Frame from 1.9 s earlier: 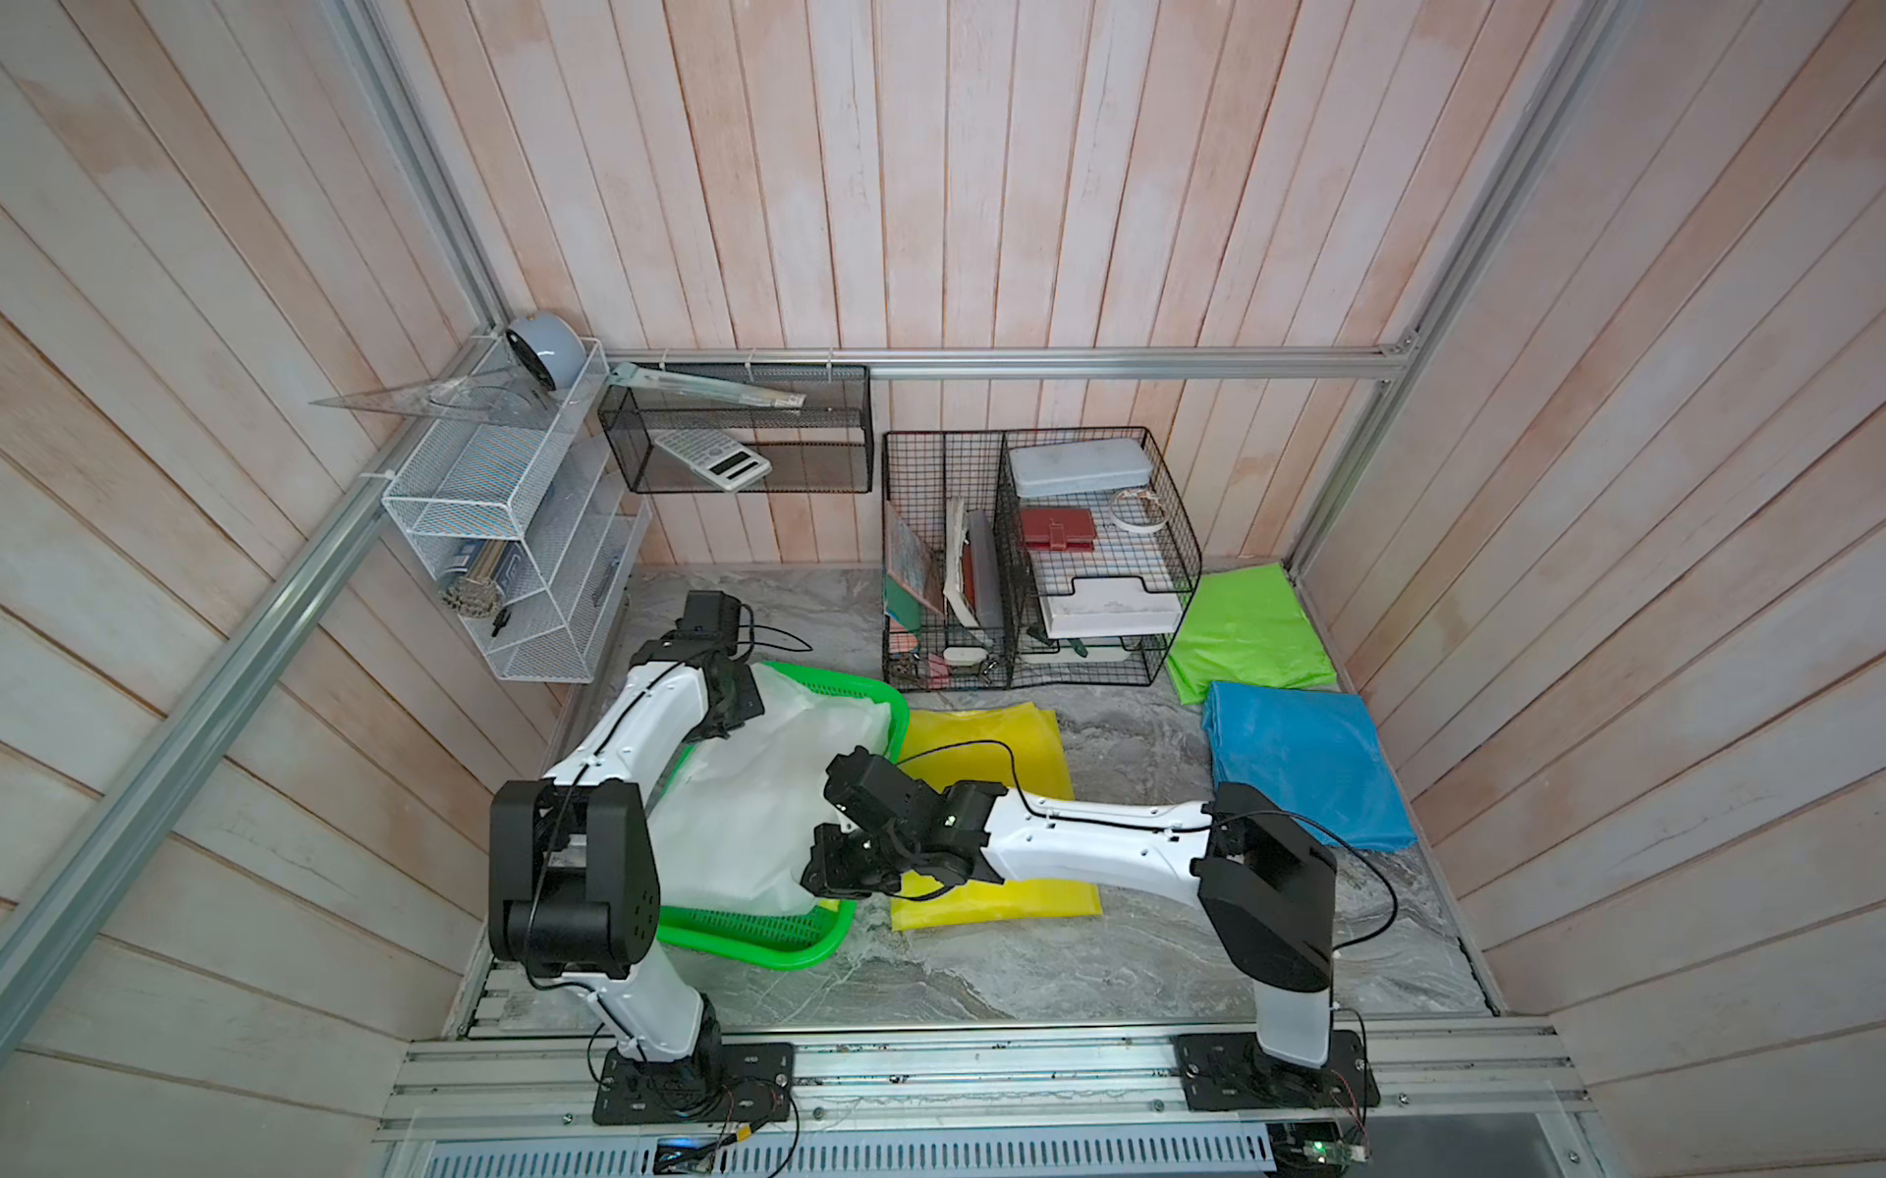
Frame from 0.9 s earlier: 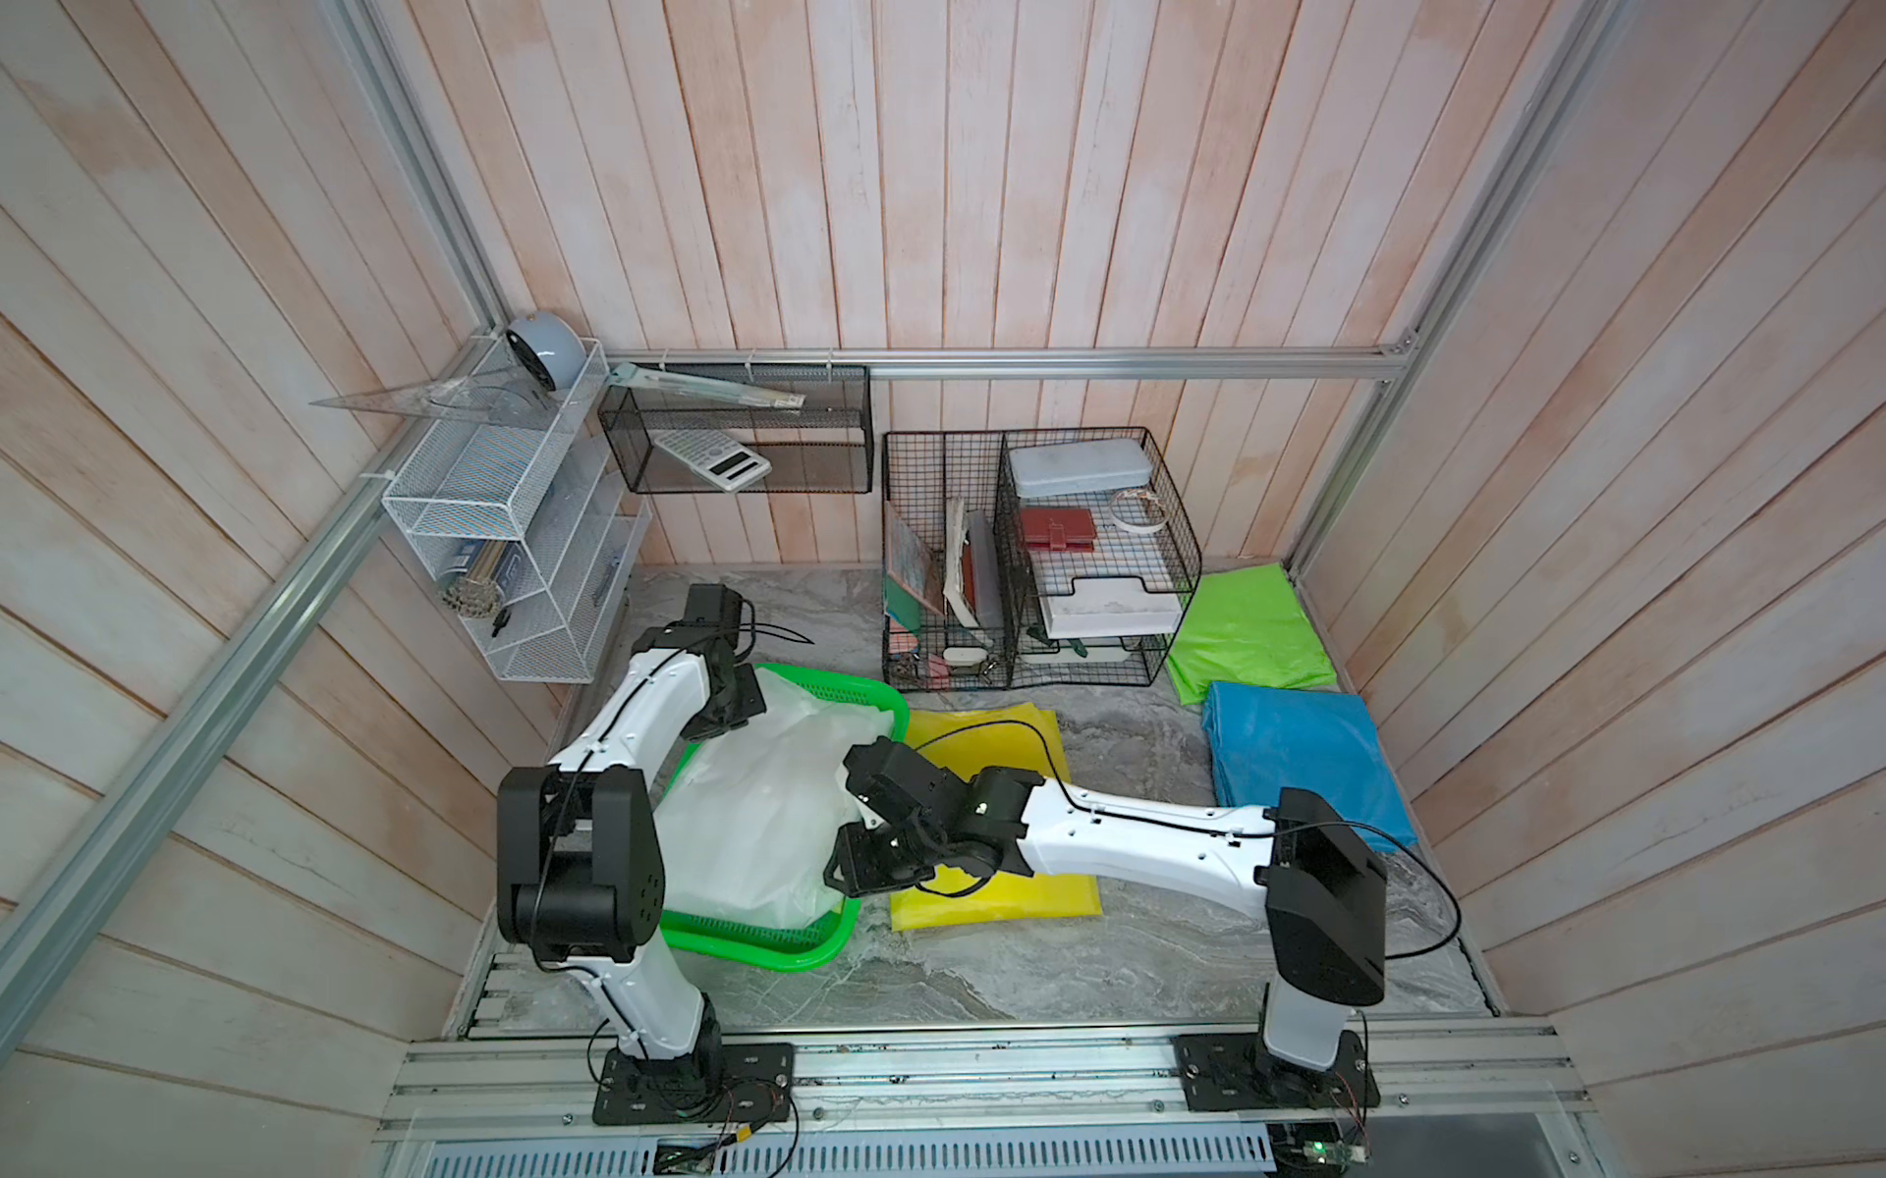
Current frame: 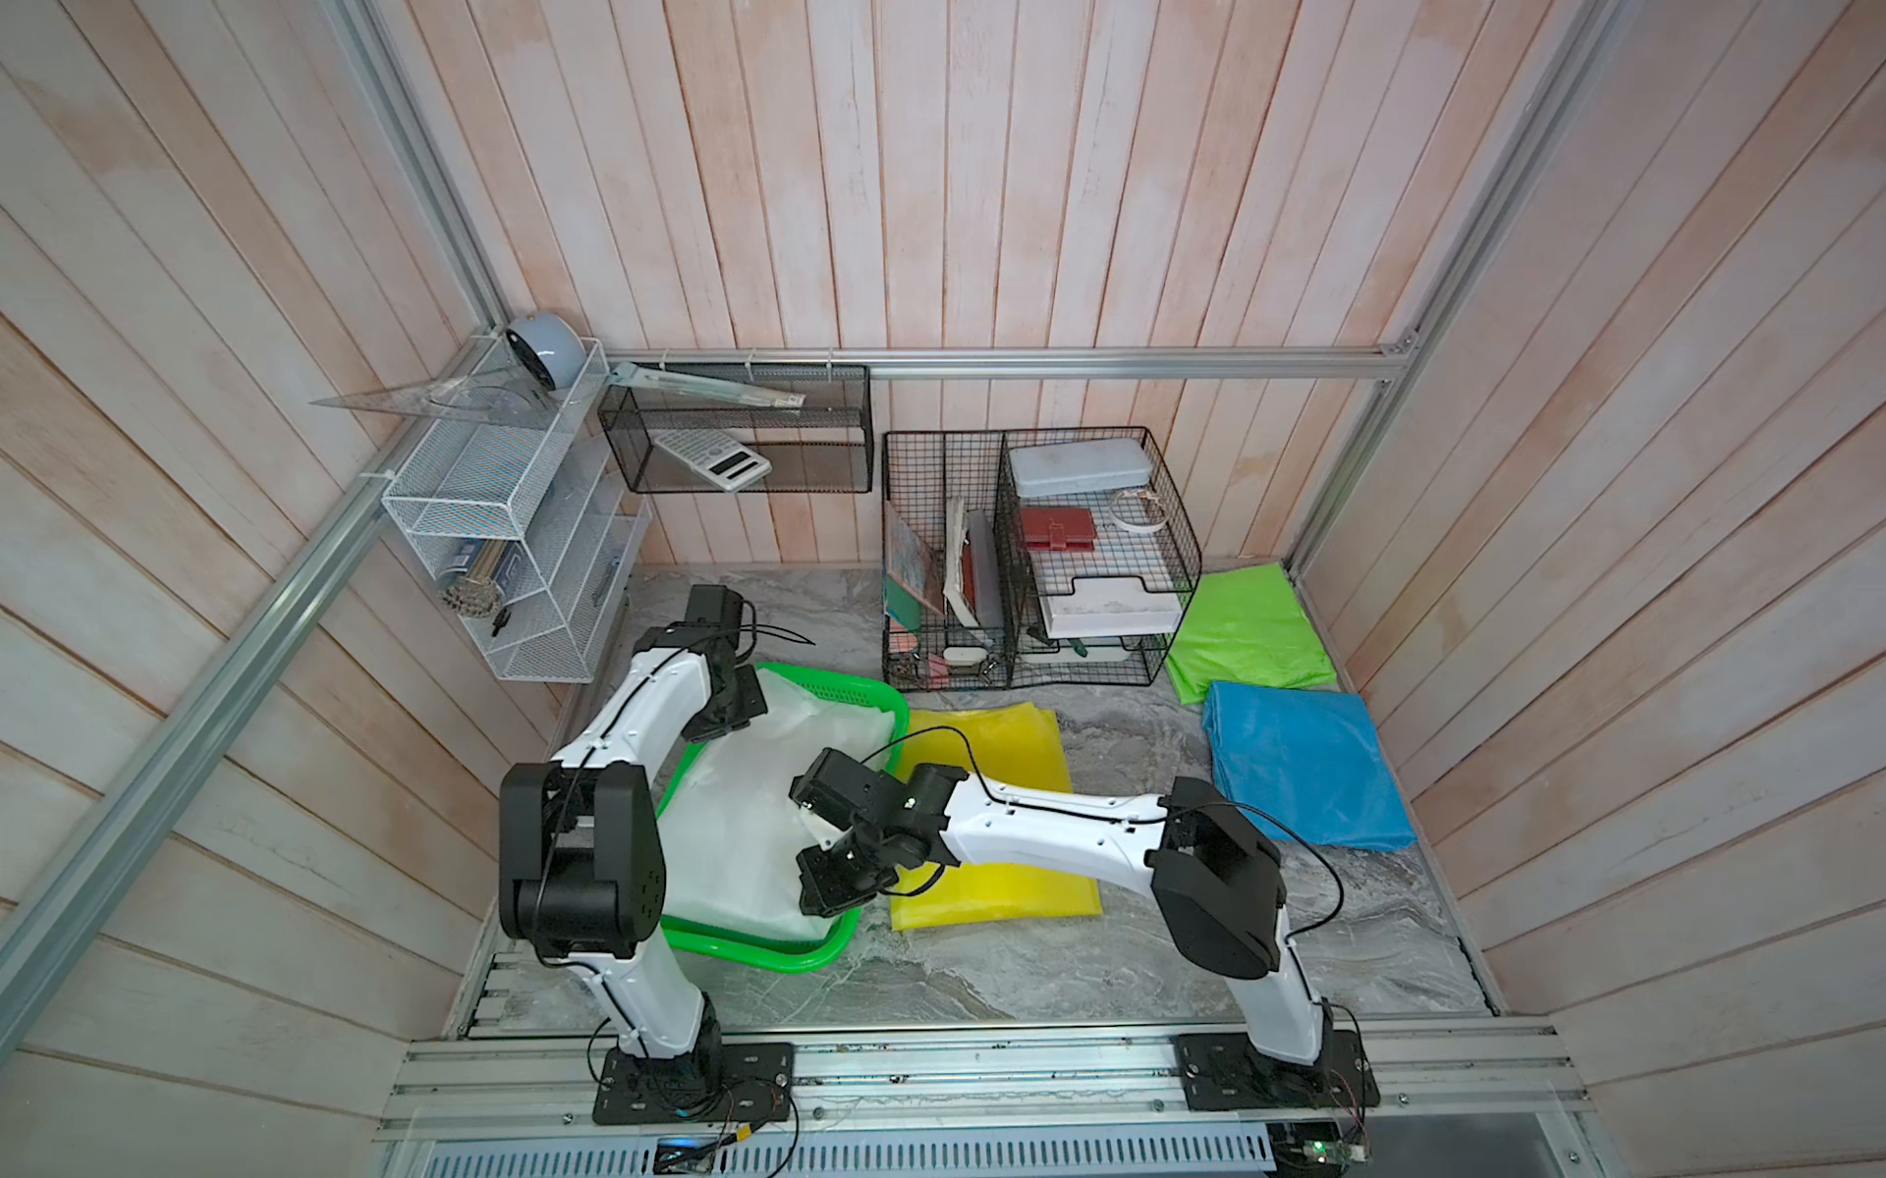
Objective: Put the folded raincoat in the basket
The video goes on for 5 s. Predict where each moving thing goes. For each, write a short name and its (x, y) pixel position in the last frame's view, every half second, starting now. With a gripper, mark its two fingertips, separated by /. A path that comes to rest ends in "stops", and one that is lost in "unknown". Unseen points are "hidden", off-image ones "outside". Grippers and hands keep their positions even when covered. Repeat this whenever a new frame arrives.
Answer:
yellow folded raincoat: (987, 819) (987, 819) (987, 819) (987, 819) (987, 819) (987, 819) (987, 819) (993, 821) (1039, 843) (1074, 859) (1090, 865)
robot's left gripper: (729, 723)/(733, 721) (708, 688)/(737, 678) (701, 754)/(711, 749) (699, 825)/(706, 820) (701, 799)/(718, 788) (786, 740)/(807, 729) (804, 761)/(825, 751) (810, 757)/(830, 749) (914, 768)/(936, 764) (983, 772)/(1011, 769) (990, 767)/(1038, 765)
robot's right gripper: (801, 912)/(811, 908) (801, 883)/(812, 879) (828, 801)/(837, 801) (849, 777)/(857, 778) (933, 756)/(949, 758) (1071, 855)/(1107, 864) (1060, 879)/(1093, 888) (1074, 884)/(1075, 885) (1134, 909)/(1135, 909) (1177, 937)/(1178, 938) (1179, 949)/(1181, 950)

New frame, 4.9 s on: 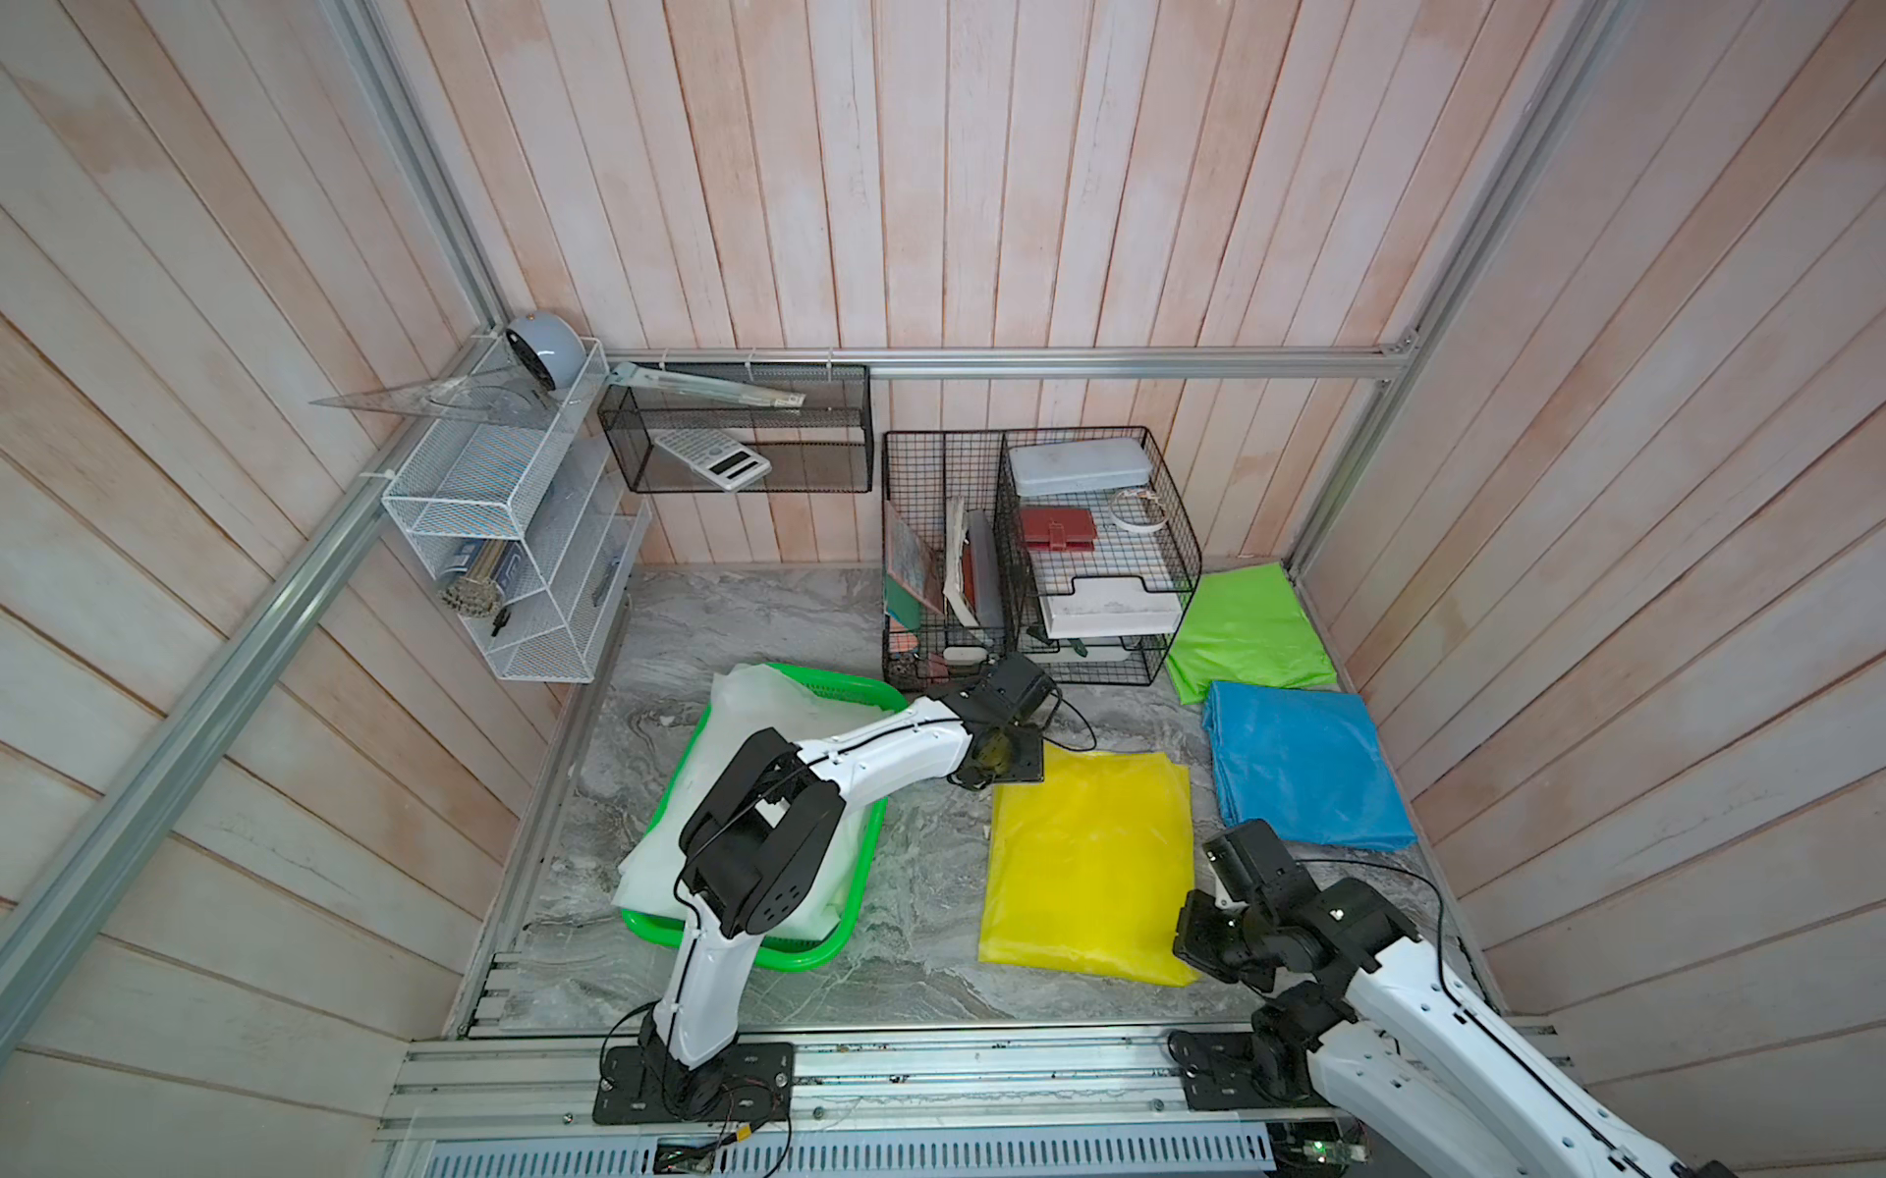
yellow folded raincoat: (1090, 866) (1090, 863) (1090, 863) (1083, 861) (1064, 831) (970, 766) (827, 763) (752, 791) stops
robot's left gripper: (995, 767)/(1036, 765) (978, 772)/(1026, 769) (1004, 770)/(1033, 769) (1015, 769)/(1017, 769) (1000, 732)/(1002, 732) (921, 642)/(923, 642) (746, 659)/(747, 659) (693, 697)/(695, 696) (700, 711)/(702, 711) (710, 714)/(711, 713) (690, 708)/(726, 696)
robot's right gripper: (1179, 949)/(1181, 950) (1176, 950)/(1178, 951) (1173, 952)/(1174, 953) (1166, 949)/(1168, 949) (1147, 904)/(1149, 905) (1072, 823)/(1073, 824) (892, 810)/(893, 810) (800, 847)/(802, 847) (788, 878)/(790, 878) (814, 889)/(817, 889) (822, 843)/(843, 841)

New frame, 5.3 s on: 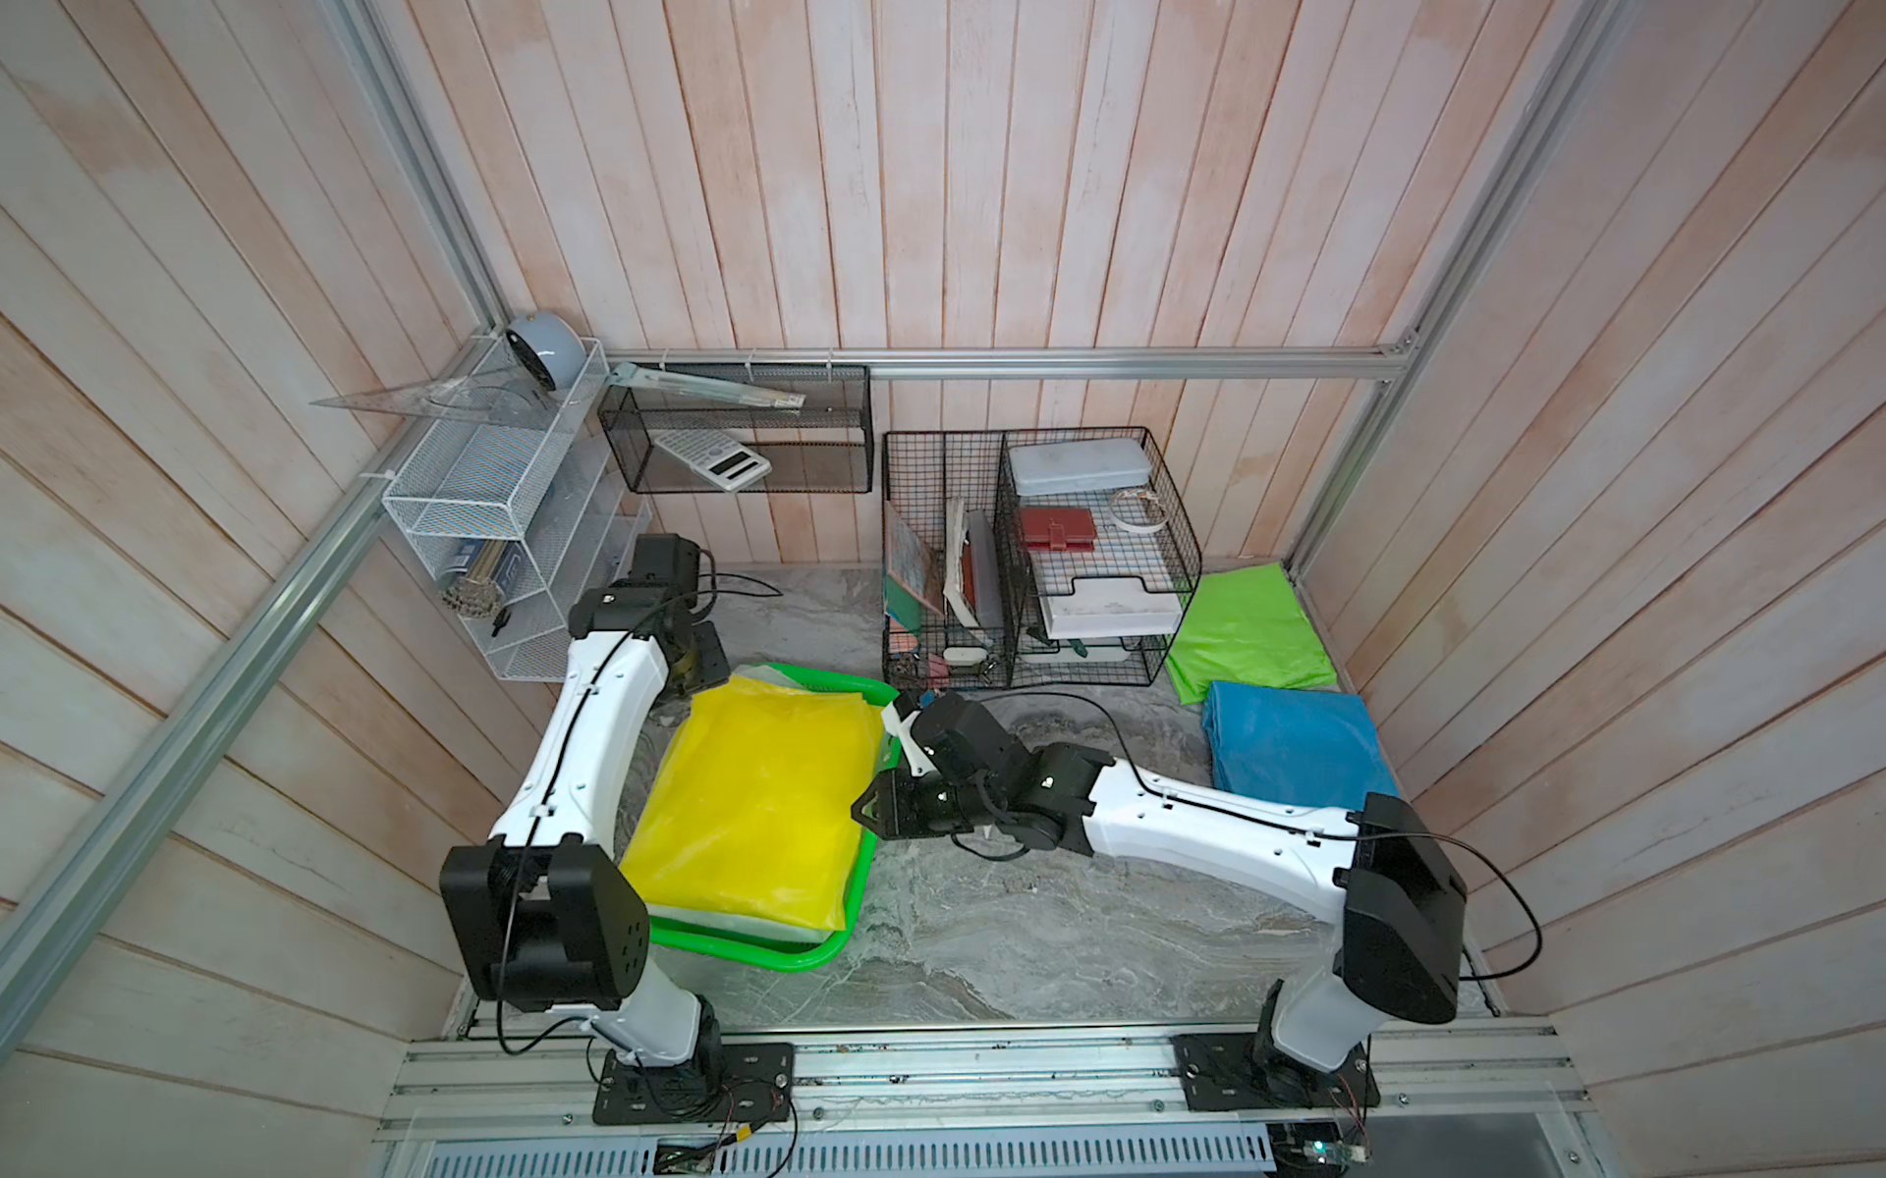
robot's left gripper: (666, 688)/(706, 674) (663, 819)/(684, 805) (660, 858)/(680, 842) (673, 860)/(692, 844) (681, 699)/(696, 688) (715, 687)/(723, 682) (714, 696)/(721, 691) (683, 627)/(714, 604) (776, 731)/(809, 704) stops
robot's right gripper: (851, 813)/(872, 812) (825, 750)/(835, 751) (826, 742)/(833, 743) (842, 739)/(848, 740) (844, 738)/(851, 739) (861, 808)/(869, 808) (850, 847)/(858, 846) (1000, 733)/(1017, 737) (1214, 781)/(1248, 803) (1227, 790)/(1265, 805) (1215, 807)/(1255, 821)

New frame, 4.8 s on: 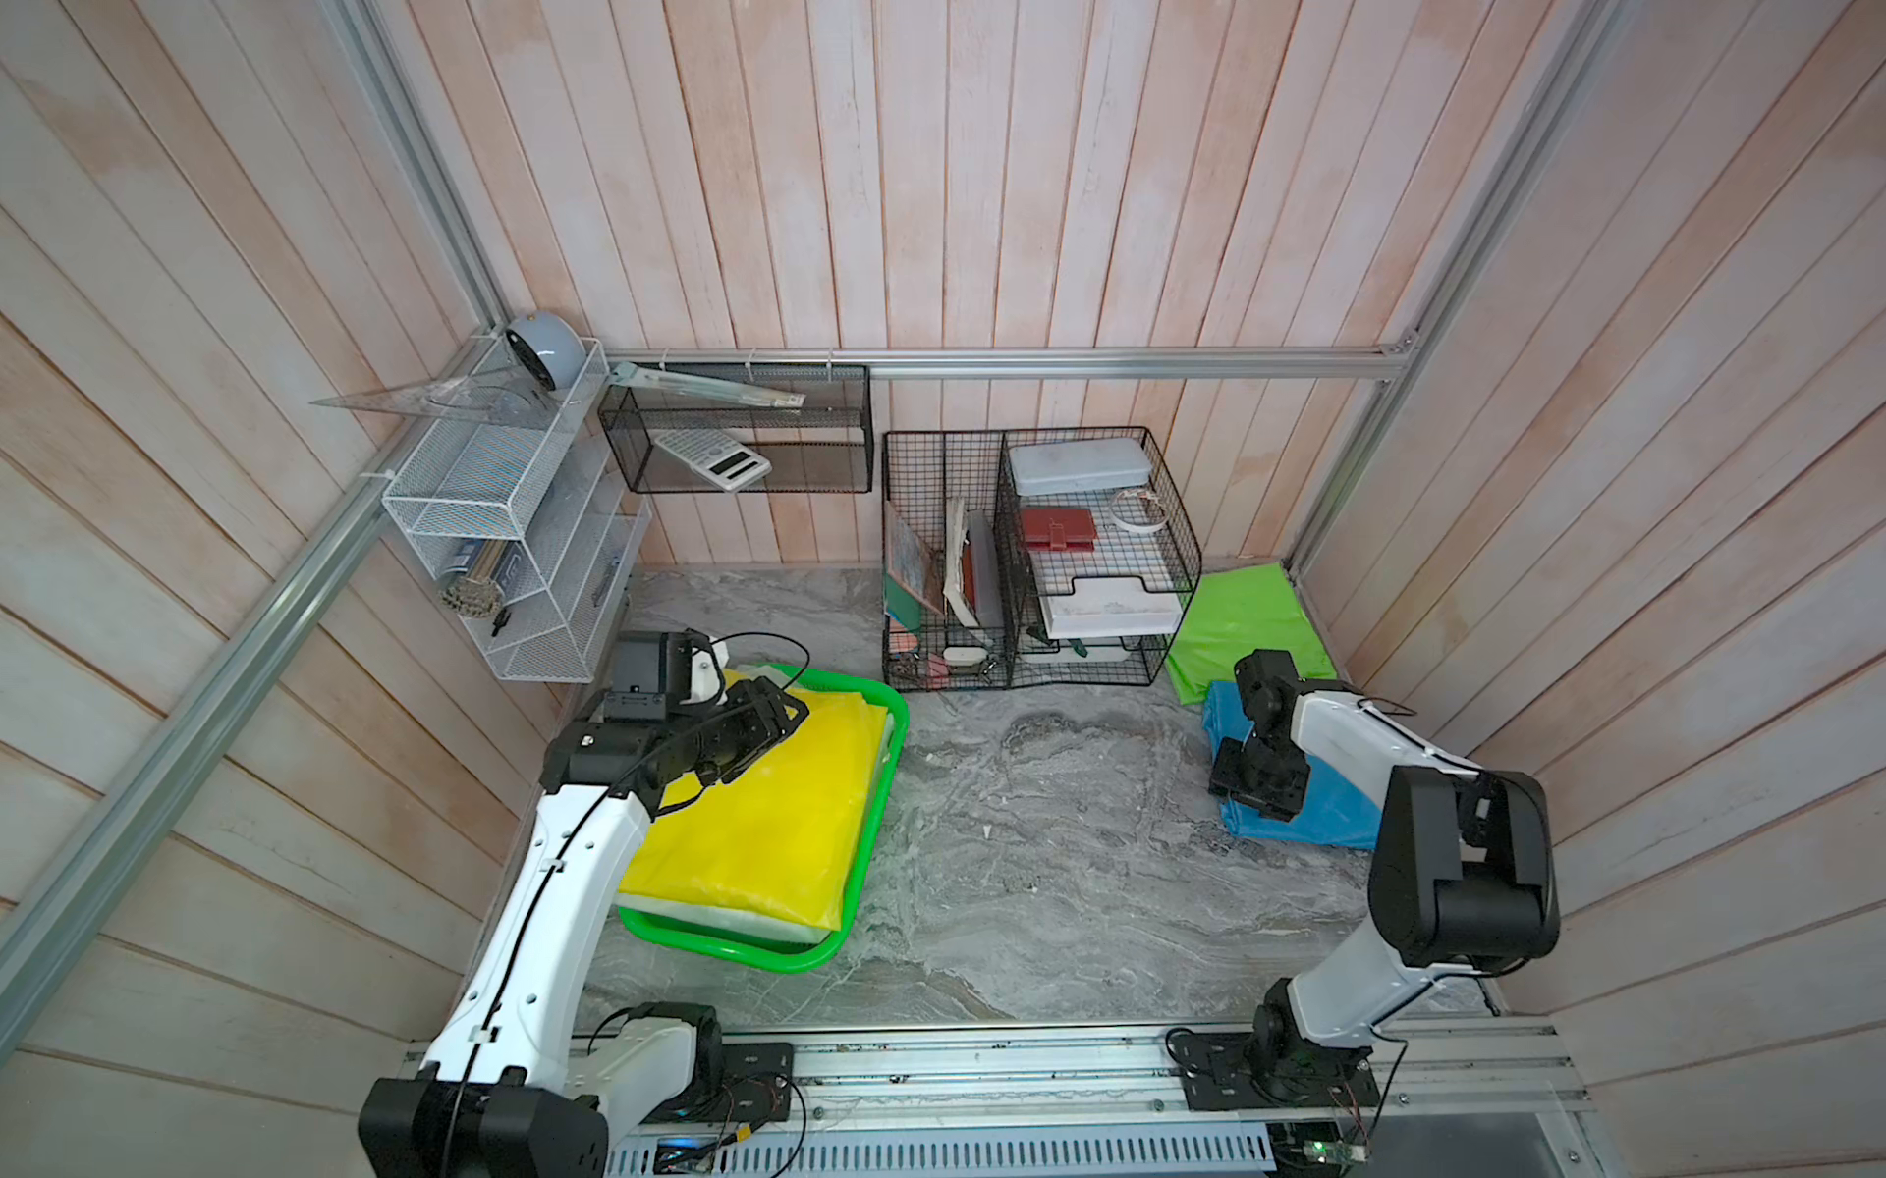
blue folded raincoat: (1302, 766) (1299, 766) (1291, 771) (1261, 796) (1118, 825) (1040, 827) (1028, 825) stops
robot's left gripper: (772, 738)/(807, 711) (770, 738)/(805, 712) (767, 745)/(803, 718) (766, 747)/(802, 721) (766, 750)/(802, 723) (814, 760)/(854, 739) (921, 765)/(964, 755) (943, 772)/(963, 769) (921, 777)/(941, 773) (914, 787)/(934, 785) (921, 755)/(944, 752)
robot's right gripper: (1223, 800)/(1261, 814) (1216, 811)/(1251, 823) (1230, 817)/(1236, 819) (1207, 841)/(1212, 844) (1063, 904)/(1068, 905) (968, 891)/(999, 893) (1124, 820)/(1159, 838) (1107, 828)/(1116, 834) (1091, 855)/(1096, 858) (1101, 865)/(1106, 868) (1115, 810)/(1144, 829)

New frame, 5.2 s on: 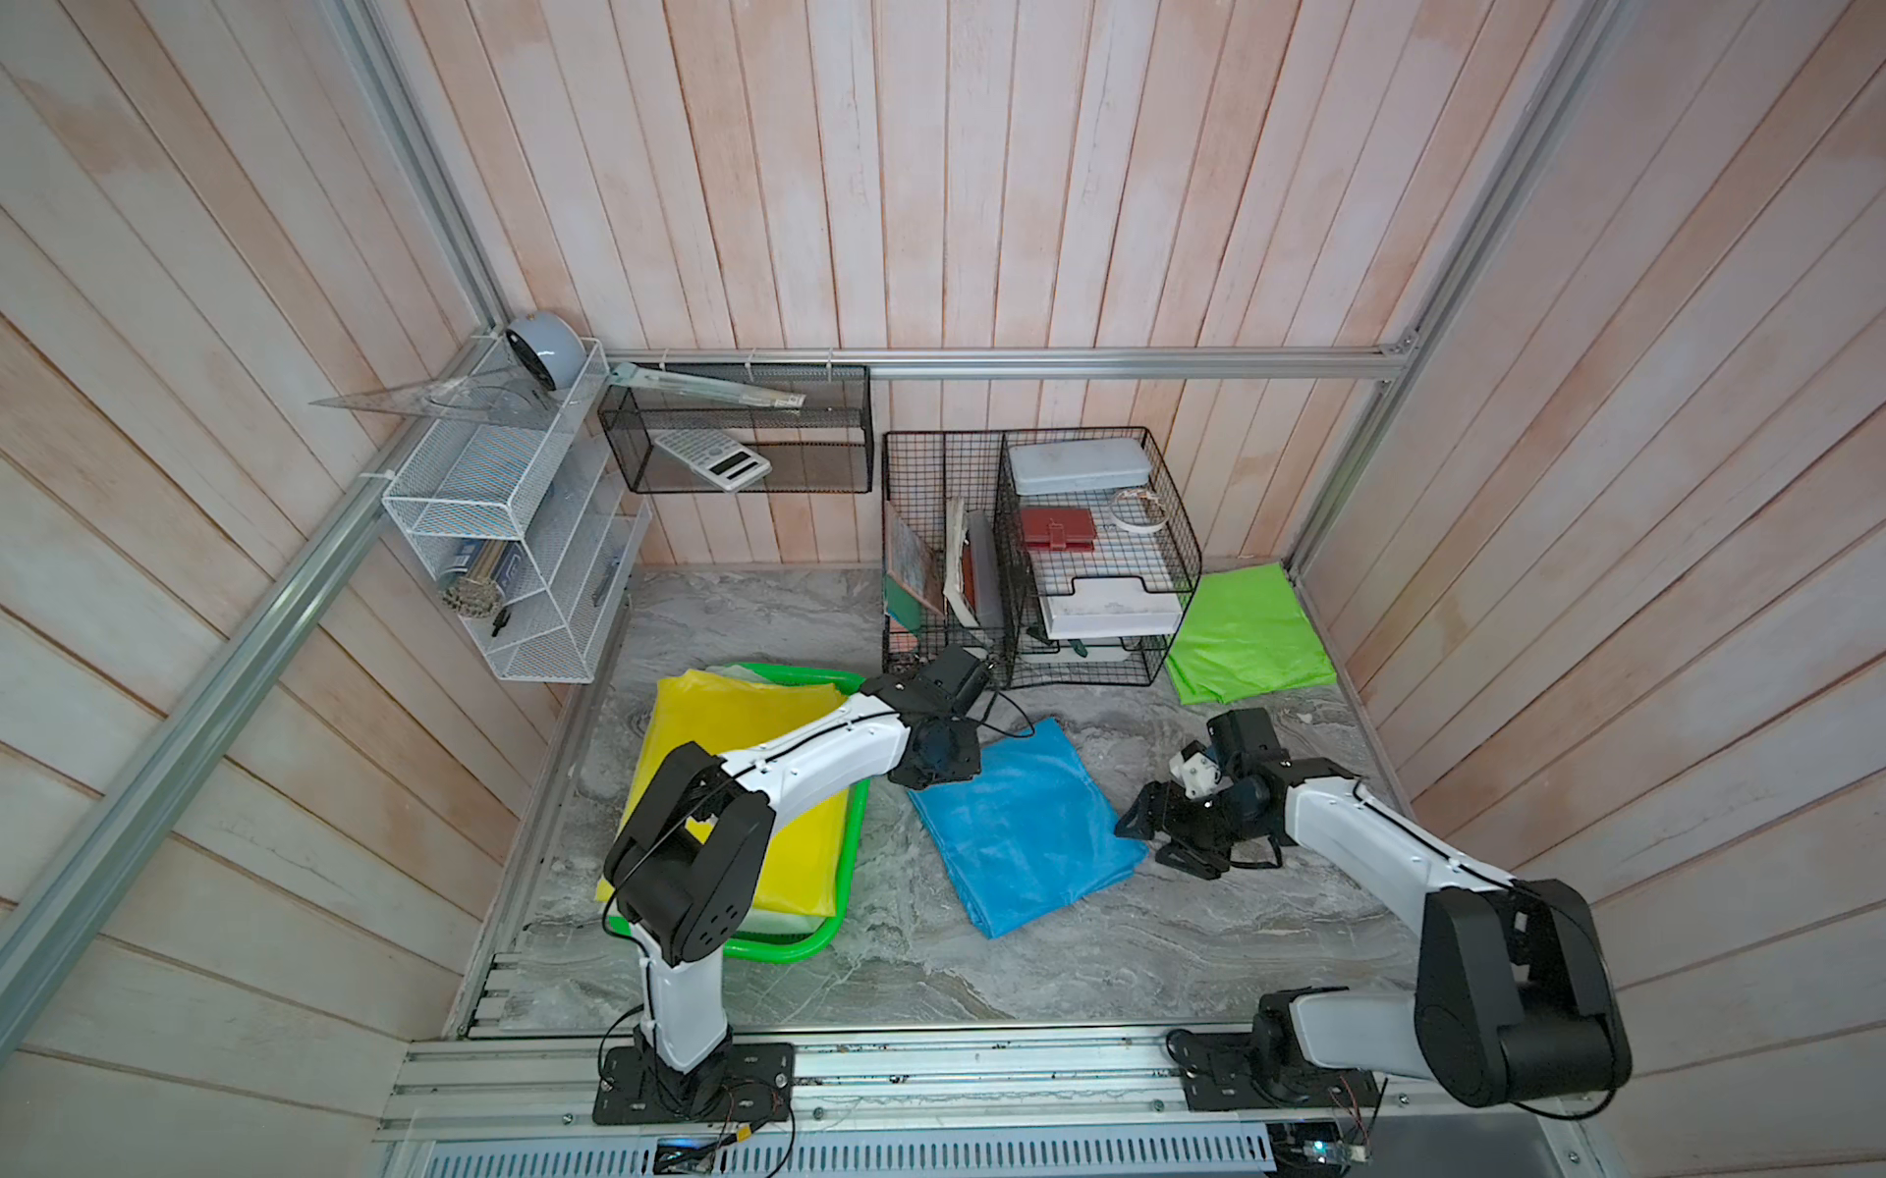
blue folded raincoat: (1025, 825) (1024, 825) (1021, 825) (1027, 826) (1038, 828) (1048, 830) (1055, 828) (1055, 822) (999, 778) (852, 759) (754, 771)
robot's left gripper: (939, 769)/(962, 766) (929, 805)/(951, 803) (929, 803)/(951, 801) (921, 787)/(958, 782) (916, 784)/(956, 775) (941, 786)/(969, 778) (957, 782)/(958, 781) (952, 763)/(953, 763) (909, 693)/(910, 693) (754, 676)/(755, 676) (661, 686)/(661, 685)
robot's right gripper: (1117, 830)/(1156, 858) (1107, 831)/(1141, 859) (1107, 831)/(1123, 846) (1132, 847)/(1134, 849) (1150, 865)/(1152, 866) (1148, 864)/(1150, 866) (1148, 864)/(1150, 866) (1151, 857)/(1153, 858) (1108, 817)/(1110, 819) (947, 794)/(950, 795) (825, 822)/(827, 823)

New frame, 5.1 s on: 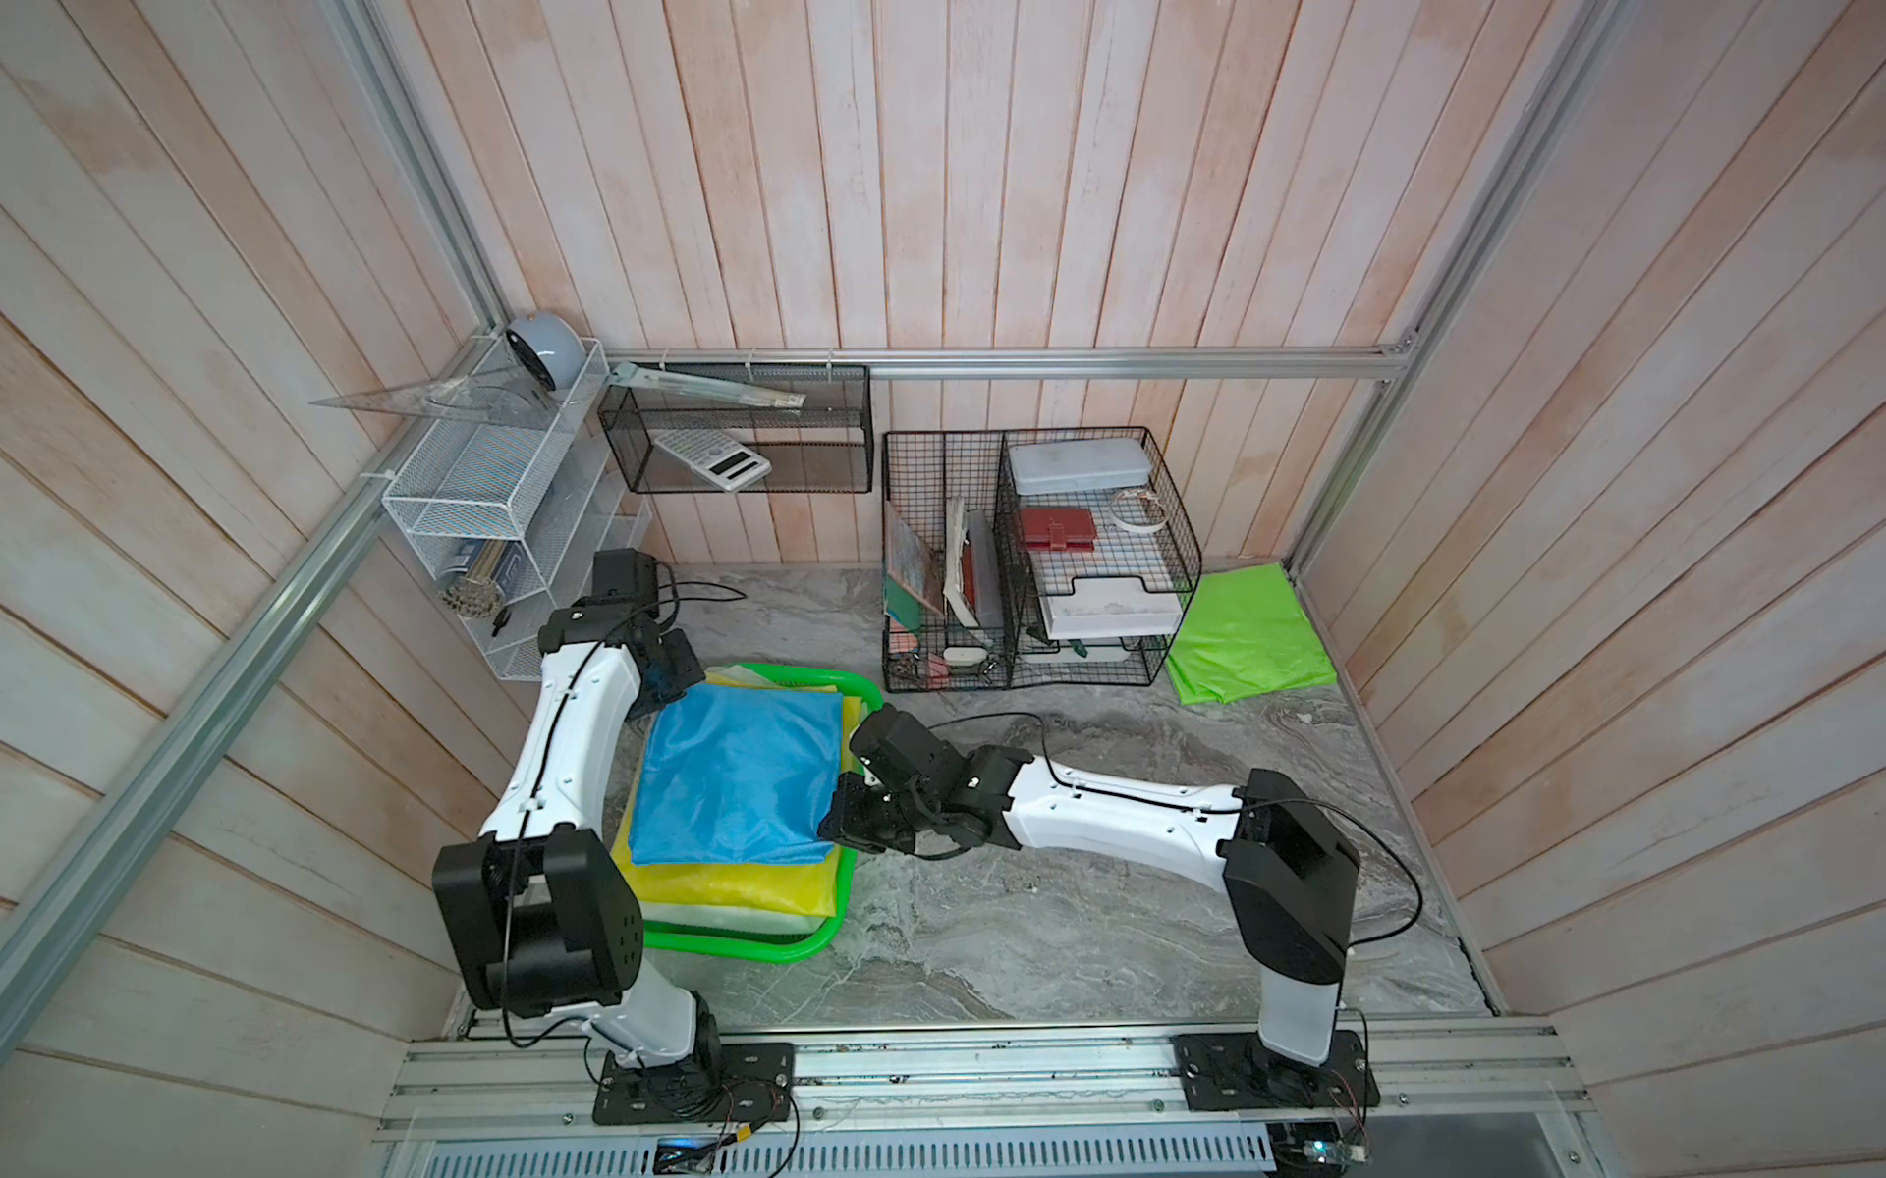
lime green folded raincoat: (1244, 636) (1244, 636) (1244, 636) (1244, 636) (1244, 636) (1242, 635) (1241, 633) (1239, 655) (1213, 750) (1104, 836) (1025, 883)
robot's left gripper: (669, 689)/(670, 689) (648, 712)/(690, 691) (614, 666)/(672, 633) (683, 703)/(737, 670) (729, 752)/(780, 723) (725, 758)/(777, 729) (716, 768)/(771, 740) (717, 769)/(771, 740) (723, 779)/(775, 749) (737, 791)/(786, 761) (815, 802)/(866, 784)
robot's right gripper: (818, 831)/(821, 832) (806, 837)/(826, 841) (816, 812)/(854, 811) (1070, 741)/(1095, 756) (1234, 727)/(1253, 763) (1250, 683)/(1262, 718) (1247, 670)/(1254, 696) (1244, 702)/(1244, 704) (1237, 829)/(1238, 830) (1136, 921)/(1138, 922) (1098, 904)/(1127, 917)

